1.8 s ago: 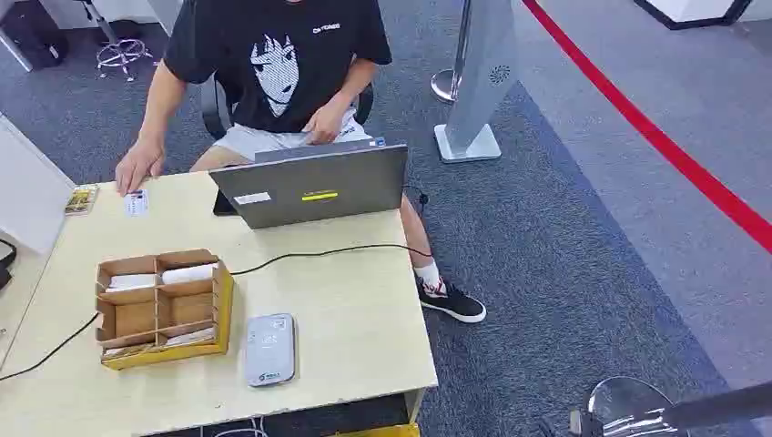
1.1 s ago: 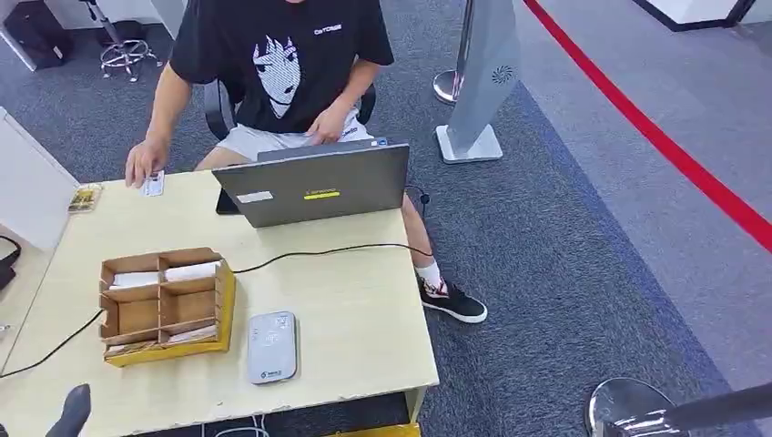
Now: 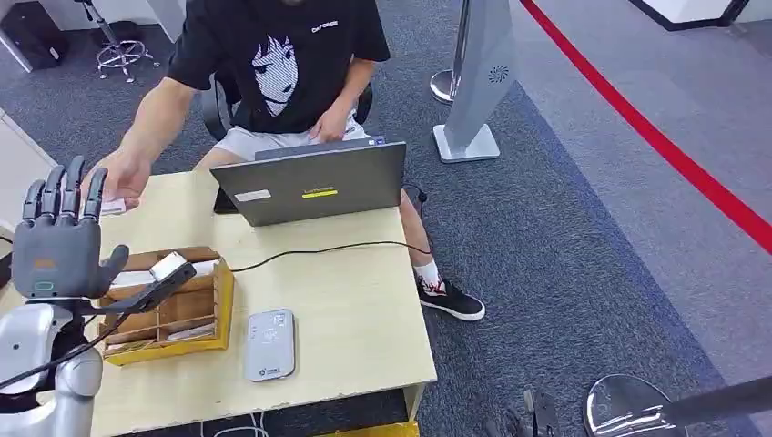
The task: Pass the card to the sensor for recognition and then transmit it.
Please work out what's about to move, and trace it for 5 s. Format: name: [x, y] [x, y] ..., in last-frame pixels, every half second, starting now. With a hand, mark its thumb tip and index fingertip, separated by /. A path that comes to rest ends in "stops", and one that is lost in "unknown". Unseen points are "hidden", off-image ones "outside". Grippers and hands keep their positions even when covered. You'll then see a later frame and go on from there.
white ID card: [106, 206] [76, 243] [71, 243] [70, 243] [71, 243] [72, 231] hidden hidden hidden hidden hidden
left robot hand: [122, 249]/[101, 170] [74, 254]/[53, 169] [69, 254]/[46, 170] [68, 254]/[46, 170] [69, 254]/[47, 170] [66, 239]/[59, 215] [63, 234]/[61, 218] [77, 232]/[76, 219] [151, 249]/[151, 236] [193, 265]/[194, 253] [223, 283]/[225, 272]
human hand on the left: [105, 199]/[92, 203] [87, 233]/[70, 237] [79, 234]/[62, 236] [77, 234]/[60, 235] [77, 234]/[60, 235] [74, 226]/[59, 227] [159, 174]/[147, 182] [309, 142]/[303, 153] [338, 139]/[331, 150] stops

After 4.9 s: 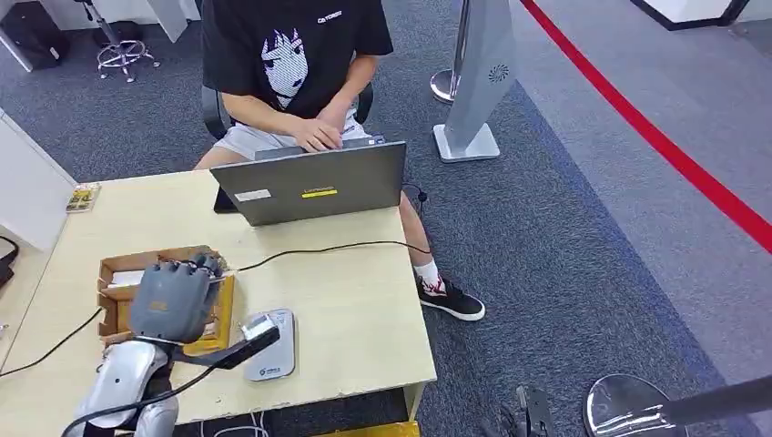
white ID card: hidden hidden hidden hidden [247, 311] [167, 239] [151, 231] [140, 224] [81, 177] [119, 194] [119, 194]
left robot hand: [217, 276]/[220, 266] [245, 311]/[248, 299] [274, 345]/[276, 333] [270, 344]/[273, 332] [252, 316]/[256, 304] [172, 244]/[171, 230] [153, 238]/[152, 222] [156, 241]/[153, 216] [163, 260]/[147, 182] [207, 309]/[209, 231] [226, 344]/[242, 272]
human hand on the left: [339, 139]/[333, 150] [323, 140]/[317, 152] [306, 141]/[302, 155] [321, 140]/[316, 152] [326, 141]/[320, 153] [285, 154]/[275, 164] [134, 212]/[112, 218] [139, 216]/[117, 213] [88, 173]/[77, 177] [103, 187]/[82, 190] [99, 196]/[83, 214]

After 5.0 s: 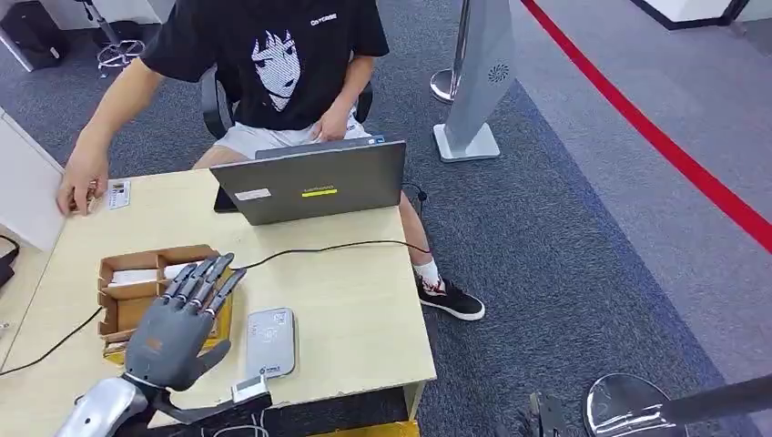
tan printed card: [129, 346] hidden hidden hidden hidden hidden hidden hidden hidden [185, 330] [187, 325]
left robot hand: [226, 344]/[242, 272] [204, 356]/[224, 284] [189, 361]/[203, 289] [185, 355]/[179, 281] [190, 354]/[175, 281] [193, 354]/[171, 281] [176, 352]/[158, 280] [182, 354]/[169, 282] [187, 355]/[179, 284] [189, 345]/[187, 304] [186, 333]/[188, 316]
human hand on the left: [99, 196]/[83, 214] [143, 165]/[135, 177] [188, 148]/[186, 156] [233, 148]/[236, 156] stops

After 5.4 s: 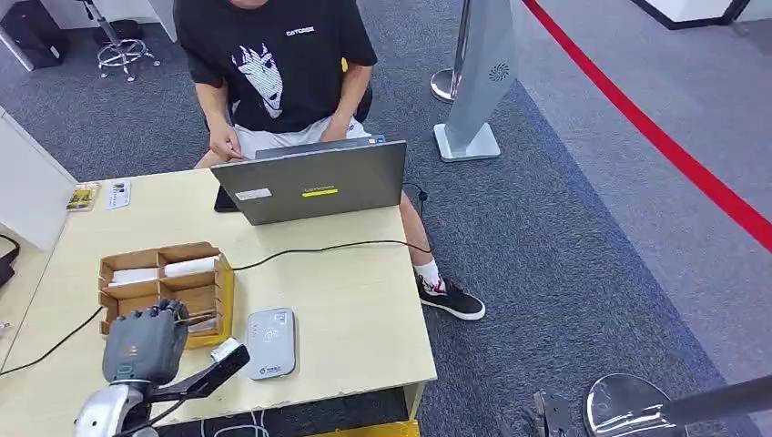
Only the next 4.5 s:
tan printed card: [191, 320] [181, 303] [149, 266] [111, 244] [87, 188] [82, 197] stops
black smartphone: [232, 191] [232, 191] [232, 191] [232, 191] [232, 191] [232, 191] [232, 191] [232, 191] [207, 192] [189, 193]
left robot hand: [183, 327]/[185, 313] [175, 309]/[174, 296] [141, 274]/[140, 259] [100, 254]/[100, 237] [106, 273]/[92, 193] [101, 279]/[49, 200] [118, 323]/[47, 256] [134, 368]/[44, 311] outside outside
human hand on the left: [236, 150]/[240, 157] [191, 151]/[193, 159] [135, 214]/[129, 218] [106, 234]/[87, 232] [92, 175]/[84, 182] [96, 196]/[77, 202] [167, 178]/[148, 188] [237, 160]/[220, 175] [230, 171]/[201, 184] [214, 182]/[176, 192]
human hand on the right: [321, 138]/[328, 147] [322, 138]/[328, 147] [323, 137]/[329, 147] [326, 136]/[332, 147] [326, 136]/[332, 147] [326, 136]/[332, 147] [328, 136]/[334, 147] [330, 136]/[336, 147] [335, 137]/[341, 149] [339, 138]/[344, 150]

